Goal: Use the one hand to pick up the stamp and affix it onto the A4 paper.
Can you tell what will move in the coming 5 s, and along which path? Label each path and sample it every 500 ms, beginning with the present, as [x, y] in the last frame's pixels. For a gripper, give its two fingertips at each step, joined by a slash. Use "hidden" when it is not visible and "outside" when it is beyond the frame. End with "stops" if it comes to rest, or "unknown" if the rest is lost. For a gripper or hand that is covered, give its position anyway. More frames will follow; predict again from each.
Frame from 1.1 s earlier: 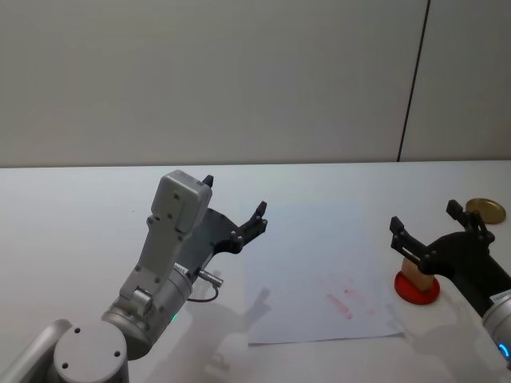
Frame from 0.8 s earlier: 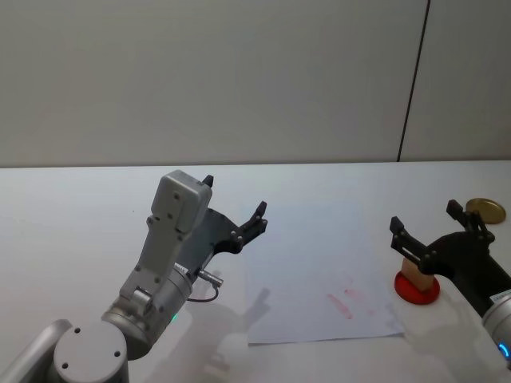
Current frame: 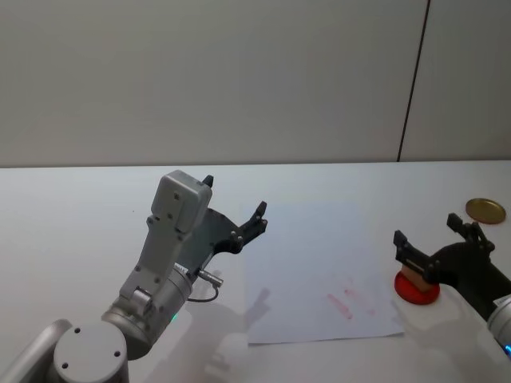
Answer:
wooden block stamp: [418, 273] [418, 273] [418, 273] [406, 269] [394, 264] [365, 266] [335, 283] [321, 293] [316, 297] [312, 302] [340, 271]
robot's right gripper: [395, 235]/[444, 218] [396, 262]/[441, 245] [394, 280]/[430, 264] [407, 276]/[425, 269] [403, 269]/[413, 264] [366, 269]/[375, 263] [331, 287]/[340, 280] [313, 302]/[322, 296] [309, 307]/[318, 300] [309, 311]/[317, 304] [337, 275]/[346, 269]

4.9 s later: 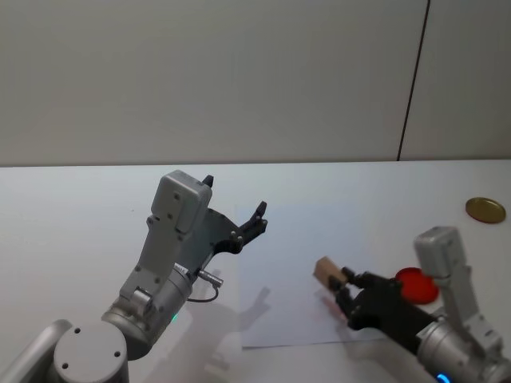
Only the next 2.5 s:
wooden block stamp: [330, 274] [379, 256] [409, 262] [417, 269] stops
robot's right gripper: [328, 282]/[337, 276] [379, 262]/[388, 256] [410, 267]/[419, 262] [419, 274]/[428, 269] [410, 280]/[427, 272] [403, 269]/[441, 251]

